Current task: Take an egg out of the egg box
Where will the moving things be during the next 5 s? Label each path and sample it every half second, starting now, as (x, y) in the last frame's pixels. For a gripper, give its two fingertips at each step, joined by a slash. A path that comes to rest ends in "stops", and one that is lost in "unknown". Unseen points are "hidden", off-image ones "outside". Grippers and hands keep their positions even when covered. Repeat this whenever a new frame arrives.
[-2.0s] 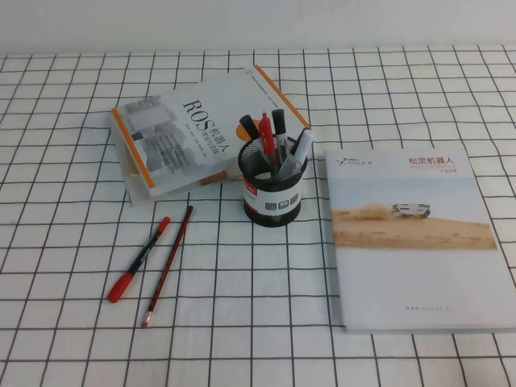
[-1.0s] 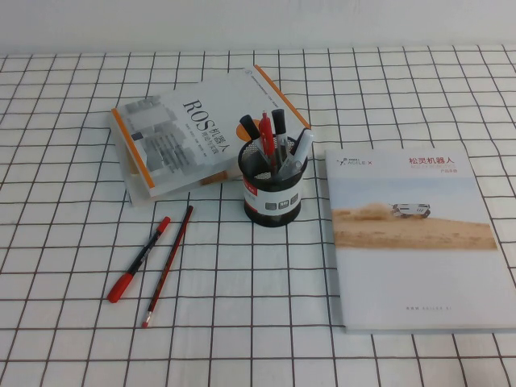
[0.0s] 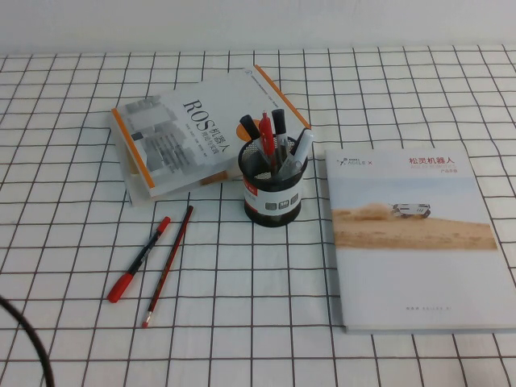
robot's left gripper: outside (105, 168)/(105, 168) (259, 176)/(260, 177) (317, 193)/(344, 223) outside stops
robot's right gripper: outside outside outside outside outside outside outside outside outside (496, 153)/(496, 153) (465, 128)/(465, 128)

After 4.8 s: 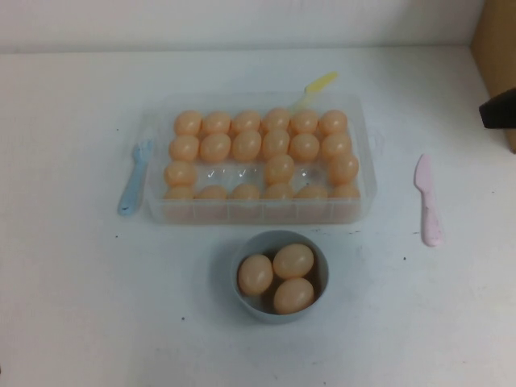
robot's right gripper: (487, 120)/(487, 120) (428, 125)/(428, 125) (334, 143)/(347, 133) (294, 157)/(319, 141) (329, 144)/(354, 127) (329, 165)/(354, 148) (325, 168)/(349, 152) (334, 173)/(357, 156) (337, 173)/(360, 157) (333, 176)/(357, 160) (333, 177)/(356, 163)

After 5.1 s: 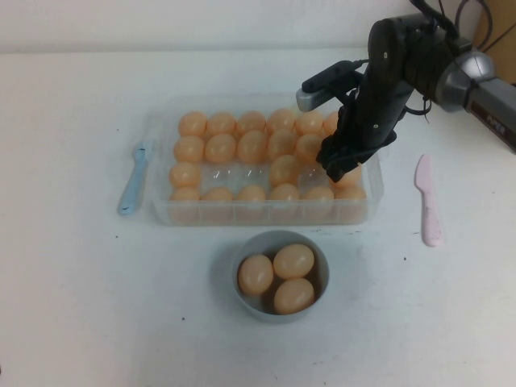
robot's right gripper: (333, 177)/(356, 163) (335, 173)/(354, 162) (337, 133)/(341, 131) (326, 147)/(353, 132) (325, 162)/(351, 148) (326, 145)/(352, 133) (316, 142)/(344, 134) (327, 168)/(356, 160) (336, 173)/(366, 166) (336, 176)/(366, 170) (335, 180)/(365, 174)

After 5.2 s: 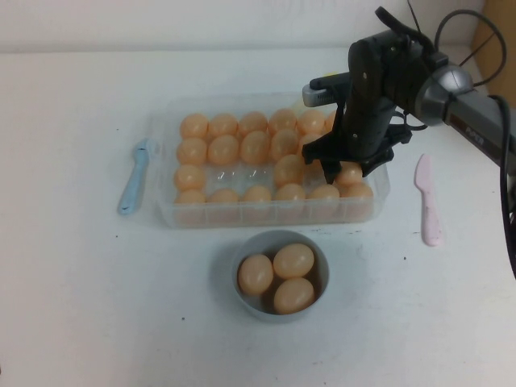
light brown egg: (348, 174) (346, 163) (332, 141) (304, 220) (295, 237) (285, 254) (277, 267) stops
robot's right gripper: (332, 179)/(361, 174) (334, 174)/(359, 169) (302, 118)/(329, 111) (285, 257)/(309, 240) (249, 267)/(276, 245) (252, 260)/(272, 243) (286, 202)/(287, 201) (405, 211)/(405, 211) outside outside outside

